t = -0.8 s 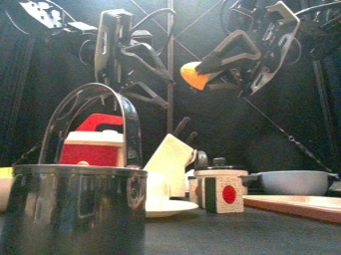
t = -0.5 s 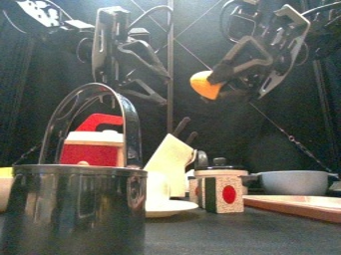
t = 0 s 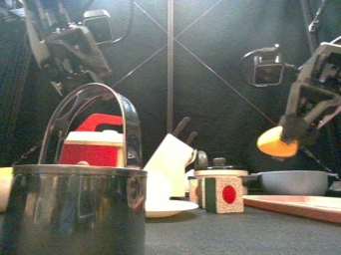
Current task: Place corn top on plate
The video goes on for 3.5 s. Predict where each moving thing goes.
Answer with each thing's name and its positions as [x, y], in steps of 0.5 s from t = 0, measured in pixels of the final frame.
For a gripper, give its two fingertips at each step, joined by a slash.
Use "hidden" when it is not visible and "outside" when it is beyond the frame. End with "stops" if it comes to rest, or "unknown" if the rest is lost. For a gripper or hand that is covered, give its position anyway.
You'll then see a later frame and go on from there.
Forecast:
yellow toy corn top: [278, 142] [296, 155] [319, 181] [328, 192] stops
yellow toy corn piece: [7, 177] [7, 177] [7, 177] [7, 177] [7, 177] [7, 177] [9, 177] [16, 170]
robot's left gripper: [118, 96]/[108, 61] [85, 113]/[66, 82] [65, 134]/[51, 111] [51, 140]/[34, 117] [40, 145]/[13, 130] [31, 168]/outside [43, 166]/[11, 167] [45, 165]/[22, 164]
robot's right gripper: [285, 131]/[275, 153] [303, 142]/[290, 165] [301, 146]/[288, 170] [300, 149]/[285, 171] [298, 153]/[283, 174] [299, 156]/[283, 176] stops

